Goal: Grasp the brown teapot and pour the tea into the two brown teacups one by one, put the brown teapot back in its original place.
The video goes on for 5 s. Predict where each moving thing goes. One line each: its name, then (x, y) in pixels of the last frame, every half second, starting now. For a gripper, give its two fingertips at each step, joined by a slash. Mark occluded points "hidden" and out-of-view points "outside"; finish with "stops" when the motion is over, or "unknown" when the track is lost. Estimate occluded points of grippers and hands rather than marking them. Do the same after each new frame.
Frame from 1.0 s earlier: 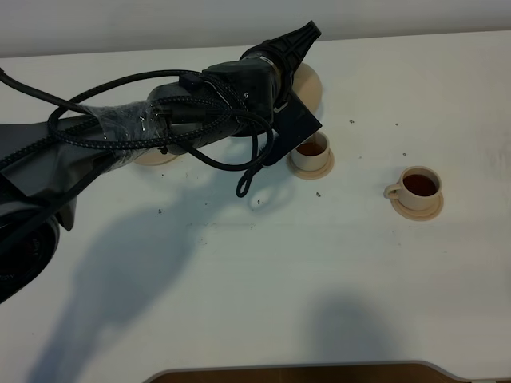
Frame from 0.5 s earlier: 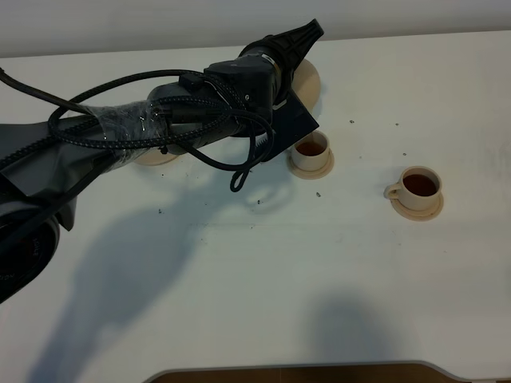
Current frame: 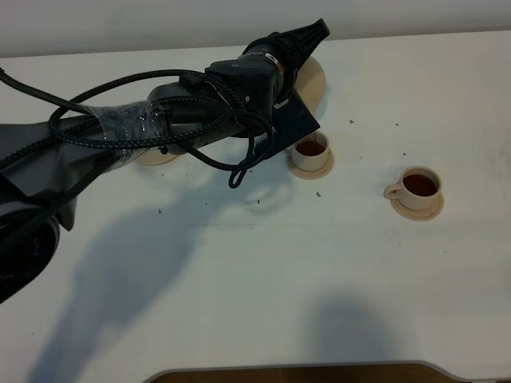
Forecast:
brown teapot: (295, 86) (296, 85) (297, 84) (298, 83) (294, 88) (289, 98) (280, 112) (270, 128) (259, 137) (248, 143) (188, 124)
black robot gripper: (281, 72)/(288, 65) (282, 70)/(289, 64) (283, 69)/(290, 63) (283, 68)/(290, 62) (279, 75)/(287, 69) (273, 87)/(280, 81) (261, 105)/(266, 103) (246, 124)/(248, 132) (232, 140)/(235, 149) (219, 153)/(225, 160) (165, 148)/(174, 153)

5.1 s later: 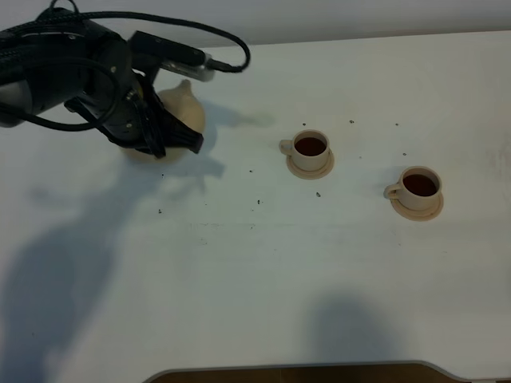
brown teapot: (174, 119) (151, 123) (152, 130) stops
black robot gripper: (152, 146)/(162, 150) (134, 151)/(144, 151) (137, 158)/(148, 159) (129, 159)/(146, 161) (77, 176)/(113, 181) (29, 288)/(56, 286) (2, 367)/(17, 367) outside outside outside outside

